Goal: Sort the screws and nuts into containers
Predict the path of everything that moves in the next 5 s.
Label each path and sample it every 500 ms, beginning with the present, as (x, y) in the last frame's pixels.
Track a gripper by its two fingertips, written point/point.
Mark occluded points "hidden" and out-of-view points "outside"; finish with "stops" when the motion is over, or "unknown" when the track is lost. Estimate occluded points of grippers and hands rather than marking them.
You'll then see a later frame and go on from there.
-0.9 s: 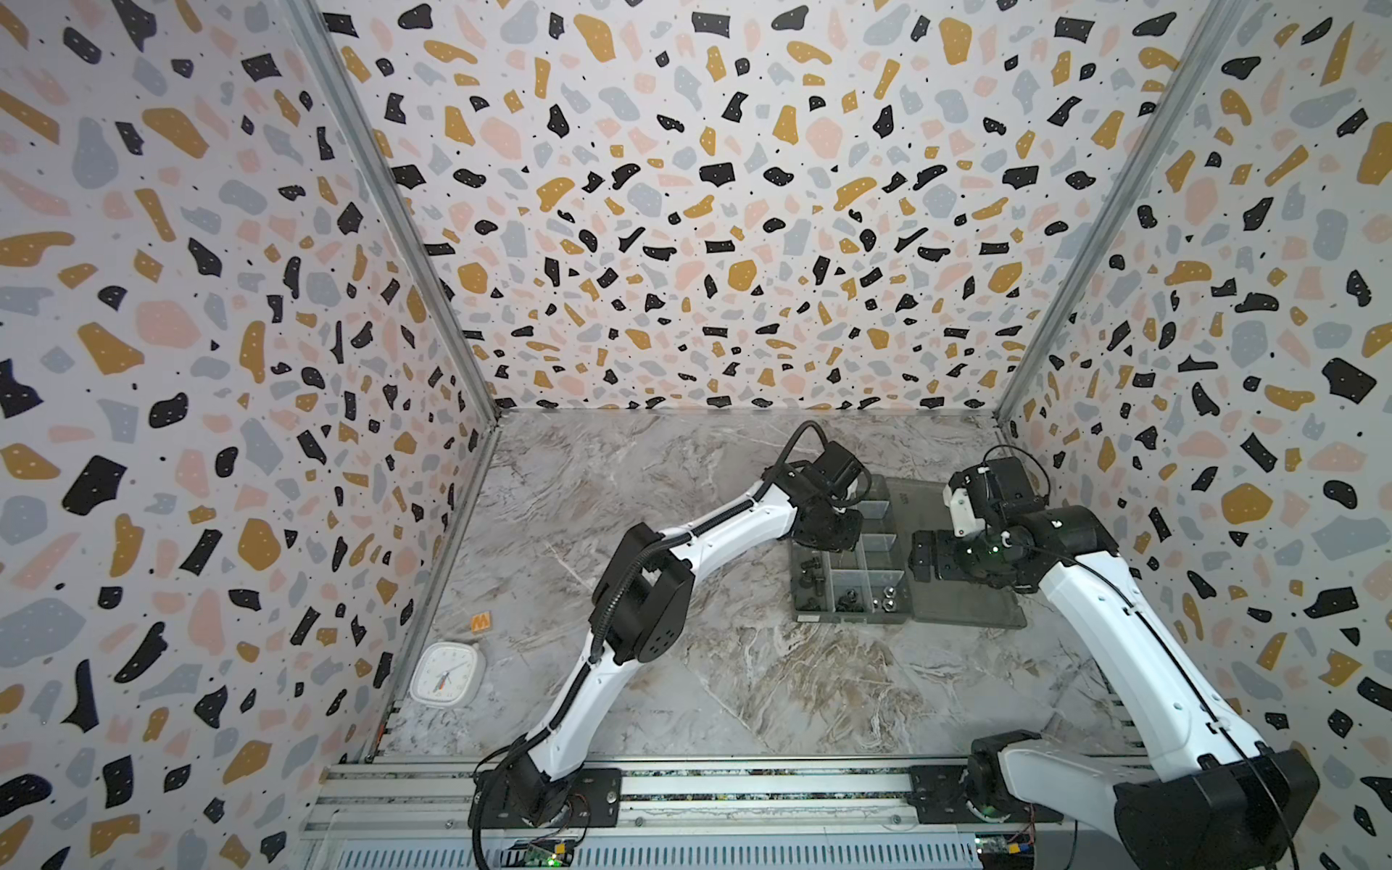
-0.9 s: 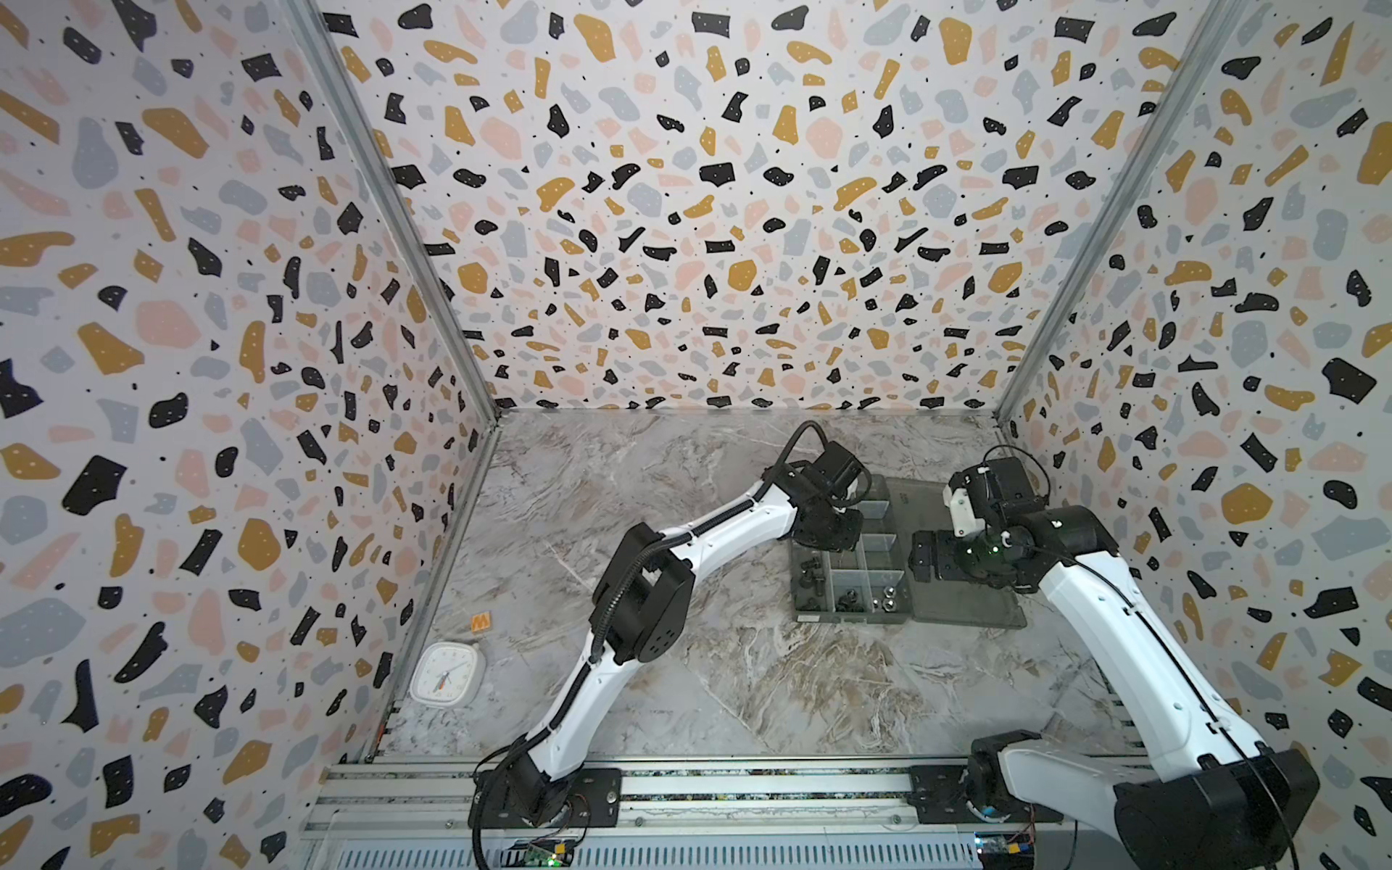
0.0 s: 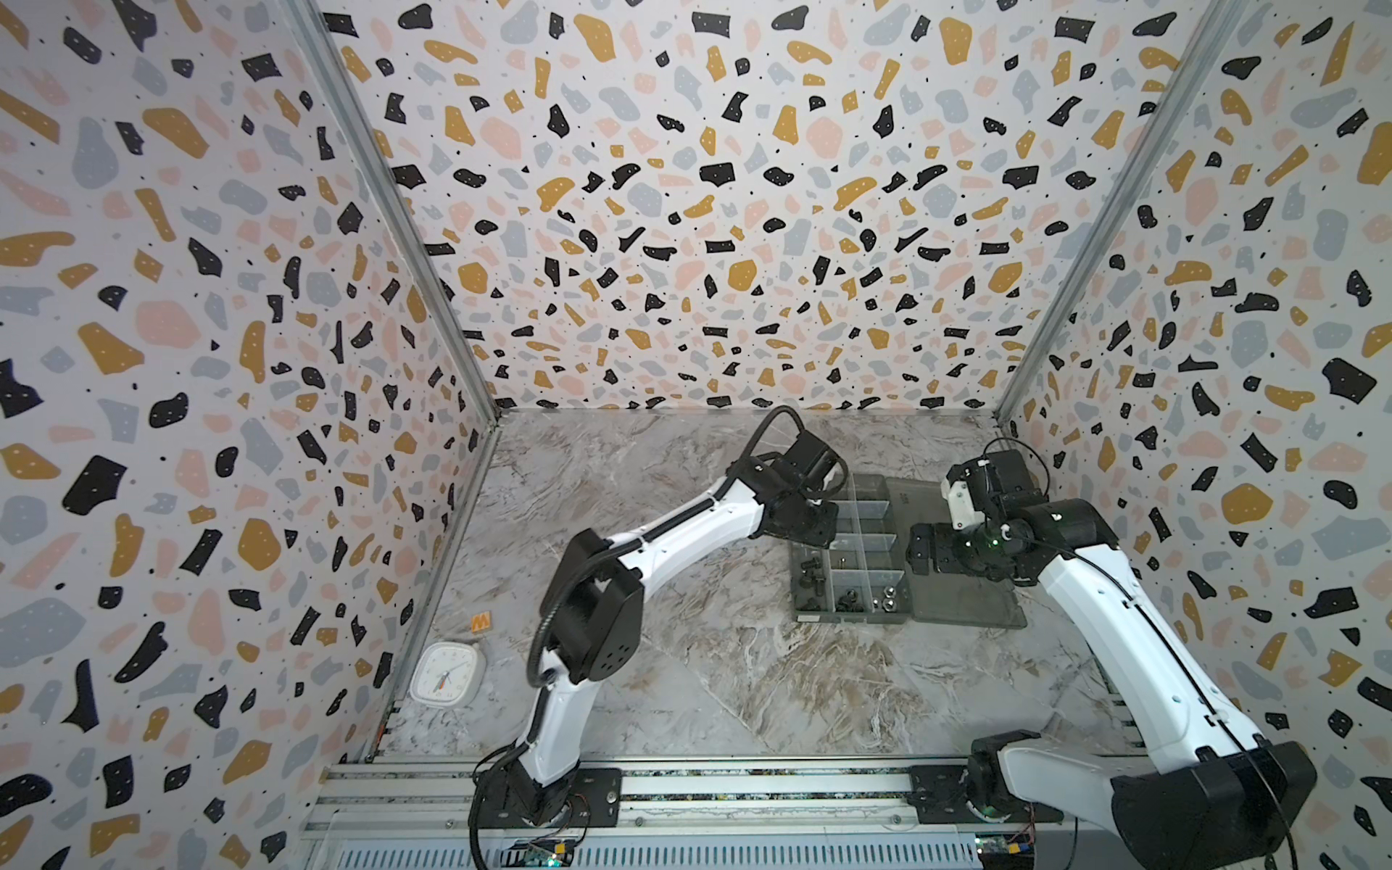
robot's left gripper: (809, 530)/(834, 536) (702, 589)/(719, 594) (696, 590)/(709, 594) (699, 599)/(710, 604) (705, 600)/(706, 601) (724, 564)/(725, 564) (804, 537)/(805, 537) (847, 547)/(848, 548) (845, 544)/(864, 551) (778, 502)/(828, 518) (518, 513)/(581, 501)
robot's right gripper: (909, 556)/(970, 558) (829, 552)/(883, 541) (815, 552)/(870, 540) (819, 553)/(875, 542) (823, 551)/(879, 540) (829, 547)/(885, 537) (881, 549)/(942, 548) (908, 556)/(972, 558) (913, 558)/(978, 560) (899, 547)/(961, 548) (890, 513)/(946, 516)

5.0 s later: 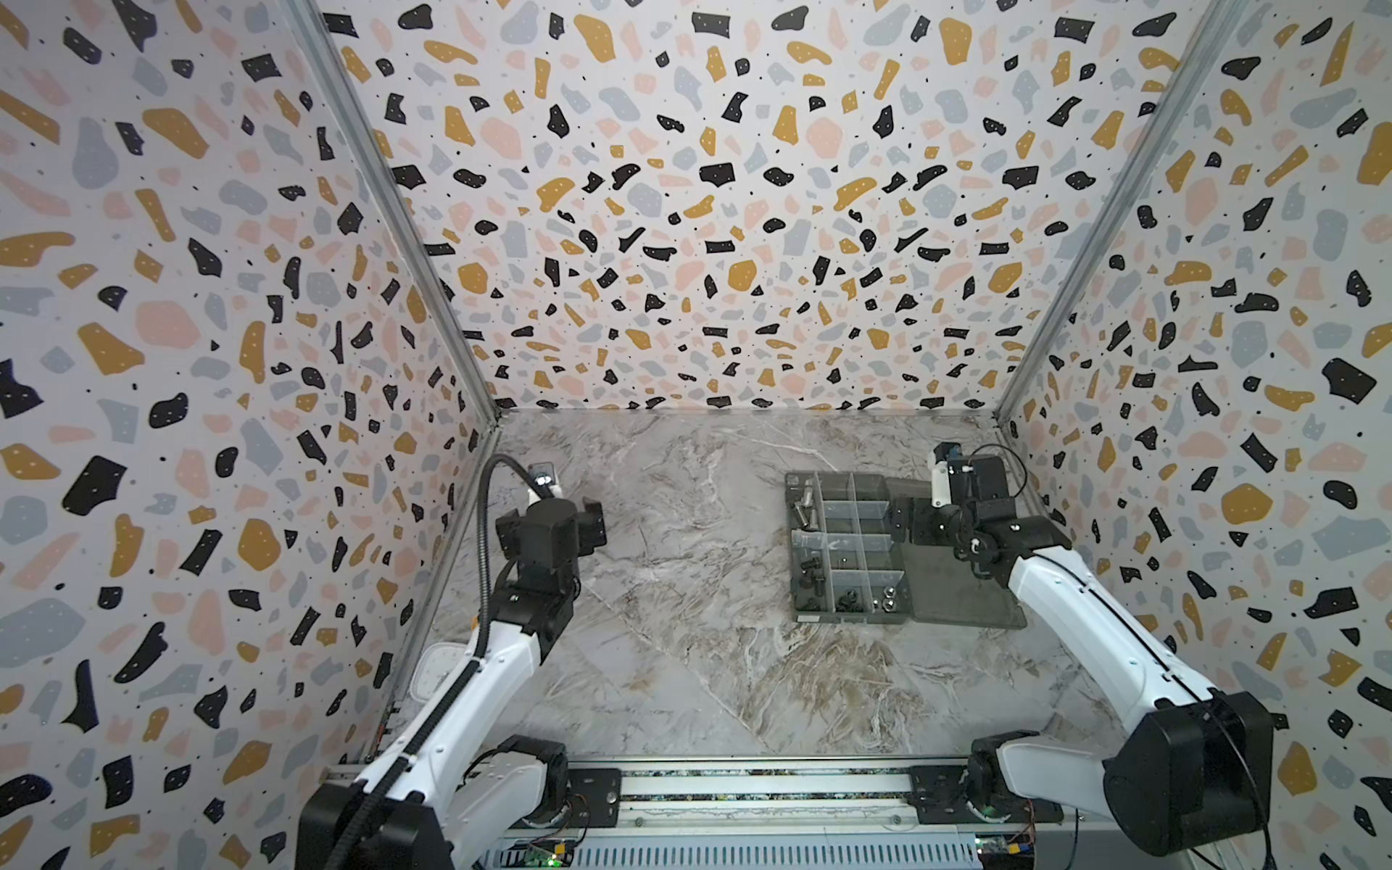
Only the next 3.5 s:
robot's left gripper: (518, 513)/(581, 501) (489, 549)/(547, 527) stops
robot's right gripper: (890, 513)/(946, 516) (911, 532)/(968, 536) (923, 537)/(978, 543) (905, 533)/(959, 531) stops

